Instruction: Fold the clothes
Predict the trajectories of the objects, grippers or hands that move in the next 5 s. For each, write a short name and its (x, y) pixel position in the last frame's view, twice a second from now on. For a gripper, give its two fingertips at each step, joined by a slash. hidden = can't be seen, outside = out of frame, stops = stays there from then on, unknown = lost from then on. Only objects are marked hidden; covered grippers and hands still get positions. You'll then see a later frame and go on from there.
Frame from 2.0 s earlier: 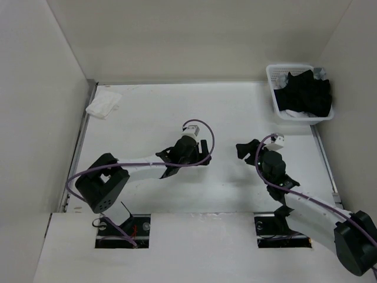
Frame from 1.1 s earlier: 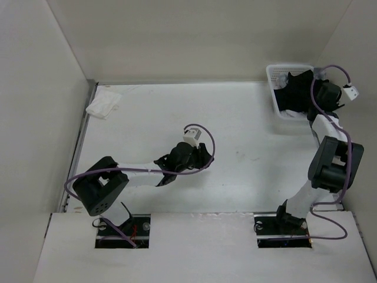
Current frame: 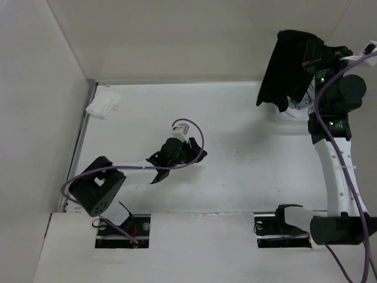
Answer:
black tank top: (290, 69) (253, 118) (230, 157) (219, 176) (204, 150) (197, 140) (197, 140) (197, 140) (196, 140) (196, 143) (197, 146)
robot's left gripper: (200, 152)/(206, 152) (160, 139)/(167, 136) (172, 158)/(182, 157) (168, 147)/(179, 146) (164, 149)/(166, 149) (149, 159)/(154, 155) (149, 159)/(156, 155) (155, 157)/(156, 156) (144, 149)/(145, 149) (143, 151)/(144, 150) (140, 148)/(141, 147)
robot's right gripper: (310, 35)/(310, 35) (199, 158)/(203, 157) (228, 161)/(235, 163) (234, 157)/(243, 161) (208, 116)/(208, 116) (211, 129)/(211, 129) (226, 163)/(230, 164) (227, 163)/(235, 166) (226, 166)/(232, 169) (226, 156)/(226, 156) (224, 160)/(232, 162)

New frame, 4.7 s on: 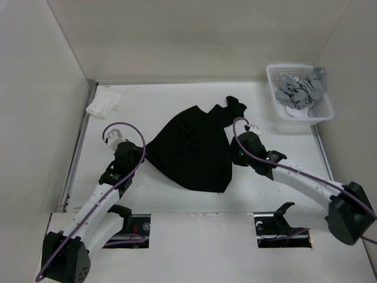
black tank top: (197, 146) (197, 146) (196, 147) (194, 145) (195, 145) (196, 147) (194, 142) (195, 142) (195, 142) (201, 133) (207, 119)
robot's left gripper: (140, 149)/(141, 148) (143, 148)/(144, 147) (144, 143)/(145, 142) (142, 142)/(143, 141) (141, 140)/(142, 140) (141, 141)/(142, 140) (143, 147)/(145, 146) (148, 151)/(149, 150) (148, 151)/(149, 150) (144, 134)/(145, 133) (92, 81)/(93, 80)
robot's right gripper: (225, 156)/(233, 158) (226, 162)/(229, 162) (227, 161)/(227, 161) (229, 153)/(229, 153) (225, 166)/(225, 166) (228, 166)/(228, 166) (224, 134)/(230, 136) (227, 168)/(234, 170) (227, 164)/(229, 165) (238, 140)/(238, 140) (317, 85)/(317, 85)

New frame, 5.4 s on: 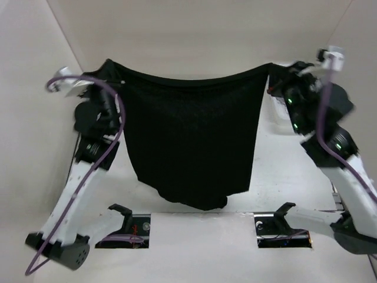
black tank top: (191, 134) (191, 75) (197, 61) (193, 114) (188, 143) (191, 129) (193, 117) (194, 111) stops
robot's left gripper: (108, 60)/(110, 59) (117, 39)/(119, 38) (98, 39)/(99, 38) (126, 144)/(127, 143) (129, 151)/(130, 150) (146, 79)/(147, 78) (143, 111)/(148, 105) (142, 132)/(146, 126) (145, 127)/(147, 125) stops
robot's right gripper: (271, 62)/(271, 62) (251, 31)/(251, 31) (269, 44)/(269, 44) (228, 169)/(228, 169) (230, 175)/(230, 175) (242, 95)/(242, 95) (235, 105)/(237, 106) (231, 134)/(235, 136) (232, 142)/(237, 145) (231, 141)/(236, 146) (233, 141)/(233, 141)

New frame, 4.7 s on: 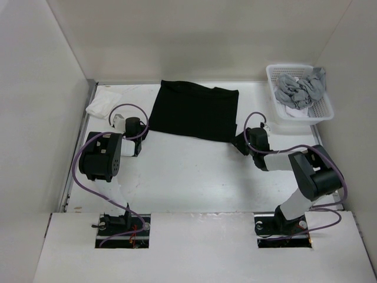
black tank top: (194, 111) (194, 114) (186, 134) (174, 172) (189, 162) (191, 132) (191, 133) (192, 139) (191, 145) stops
robot's left gripper: (146, 127)/(146, 126) (145, 128)/(146, 127) (132, 120)/(132, 119) (92, 127)/(93, 127) (136, 130)/(137, 129) (145, 100)/(146, 99) (138, 126)/(139, 125) (138, 149)/(139, 148) (140, 141)/(142, 139) (158, 140)/(160, 138) (157, 135)/(162, 132)
robot's right gripper: (231, 139)/(235, 143) (233, 140)/(233, 140) (243, 135)/(243, 135) (253, 145)/(253, 145) (241, 127)/(241, 127) (238, 99)/(238, 99) (243, 126)/(243, 126) (241, 152)/(241, 152) (236, 146)/(242, 152) (238, 147)/(238, 147) (209, 121)/(209, 121)

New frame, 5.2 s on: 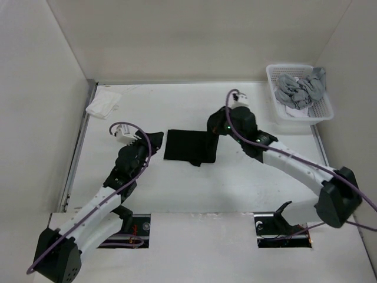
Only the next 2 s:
robot's left gripper: (157, 135)/(162, 132) (138, 138)/(143, 133) (160, 149)/(167, 144) (137, 154)/(147, 146) (138, 158)/(148, 150)
robot's right gripper: (209, 121)/(209, 121) (167, 147)/(174, 146) (220, 149)/(221, 149) (245, 143)/(255, 148) (250, 144)/(258, 149)

